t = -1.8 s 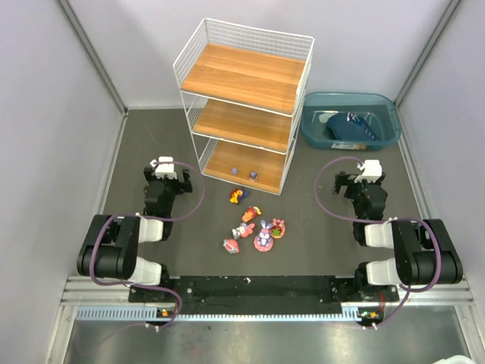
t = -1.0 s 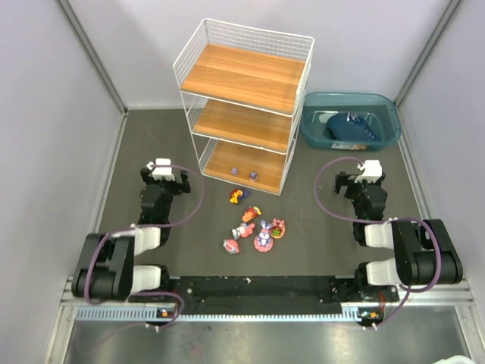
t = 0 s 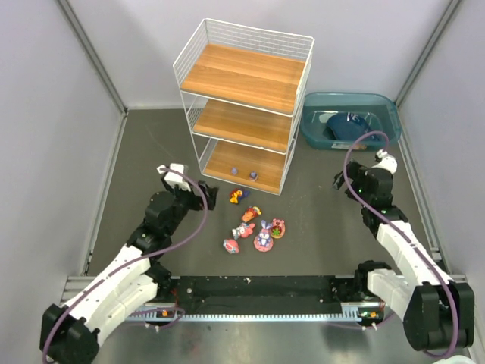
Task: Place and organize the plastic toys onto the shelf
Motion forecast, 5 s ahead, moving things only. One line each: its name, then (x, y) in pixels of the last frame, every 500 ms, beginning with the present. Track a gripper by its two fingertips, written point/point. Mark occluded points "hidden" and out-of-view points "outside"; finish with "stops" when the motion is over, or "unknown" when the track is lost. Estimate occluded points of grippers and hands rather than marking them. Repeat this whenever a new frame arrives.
robot's left gripper: (193, 182)/(217, 186) (211, 213)/(232, 223) (219, 226)/(238, 240) (224, 228)/(244, 243) (225, 237)/(246, 251) (223, 237)/(244, 251) (225, 239)/(243, 251) (226, 240)/(241, 250) (228, 240)/(242, 250) (228, 237)/(243, 247) (223, 216)/(240, 223)
robot's right gripper: (336, 177)/(358, 187) (305, 198)/(329, 199) (308, 209)/(332, 210) stops

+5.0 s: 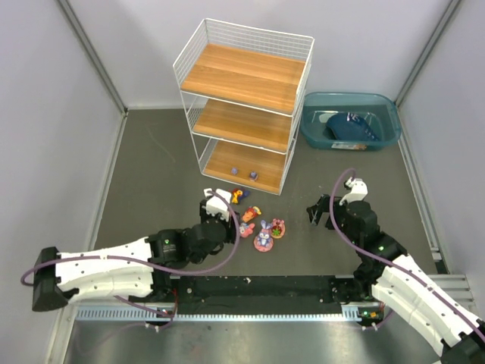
robot's left gripper: (221, 213)/(239, 219) (213, 168)/(232, 173) (205, 133)/(225, 138) (205, 127)/(224, 131) (204, 119)/(222, 122) (206, 118)/(223, 120) (207, 116)/(224, 118) (206, 115)/(225, 117) (204, 114)/(225, 116) (200, 117)/(222, 121) (214, 133)/(214, 133)

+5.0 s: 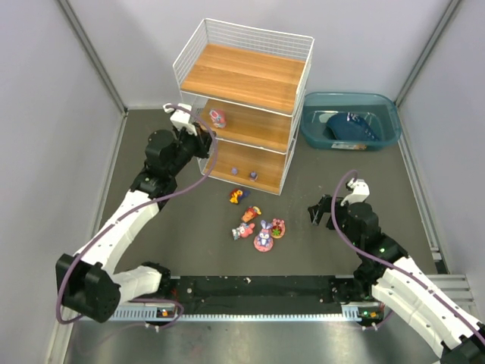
robot's left gripper: (214, 132)/(214, 132) (215, 131)/(215, 131) (218, 129)/(218, 129) (220, 128)/(220, 128) (223, 126)/(223, 126) (212, 127)/(213, 127) (224, 187)/(235, 193) (225, 217)/(244, 227) (236, 208)/(252, 229) (234, 203)/(246, 223) (244, 216)/(252, 235)

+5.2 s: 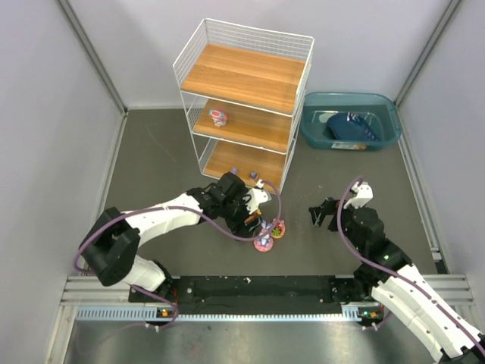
pink bunny toy with blue bow: (243, 231) (243, 231) (243, 231) (246, 228) (243, 200) (240, 168) (243, 145) (223, 122) (201, 92) (204, 75) (211, 67)
robot's left gripper: (243, 218)/(252, 237) (240, 223)/(247, 239) (240, 227)/(245, 237) (244, 223)/(249, 234) (242, 195)/(251, 205) (239, 158)/(250, 165) (241, 142)/(254, 147) (237, 139)/(250, 145) (189, 82)/(205, 87) (210, 76)/(224, 81) (209, 65)/(224, 70)

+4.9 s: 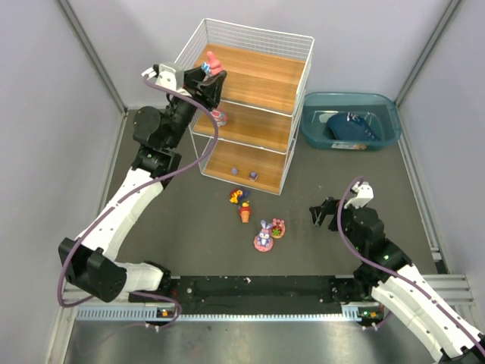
robot's left gripper: (209, 65)/(223, 71) (202, 62)/(217, 66) (201, 66)/(215, 70) (201, 69)/(215, 73) (200, 69)/(214, 73) (196, 68)/(218, 73) (189, 71)/(217, 79) (147, 98)/(179, 106) (167, 100)/(184, 104) (180, 110)/(195, 114) (173, 133)/(199, 141)

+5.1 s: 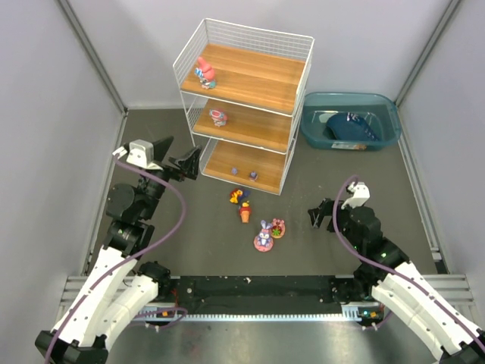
robot's left gripper: (173, 136)/(200, 144) (185, 150)/(210, 160) (218, 200)/(239, 208) (224, 195)/(247, 197) (228, 215)/(249, 216) (231, 212)/(248, 214) (235, 211)/(250, 213) (242, 212)/(252, 213) (239, 219)/(248, 221) (240, 206)/(248, 208) (241, 205)/(248, 205)
robot's right gripper: (309, 210)/(332, 210) (309, 210)/(332, 209) (308, 210)/(331, 209) (308, 210)/(331, 209) (308, 210)/(331, 209) (308, 210)/(331, 209) (308, 210)/(331, 209) (308, 210)/(331, 209) (308, 209)/(331, 207) (289, 217)/(310, 207) (257, 224)/(279, 214)

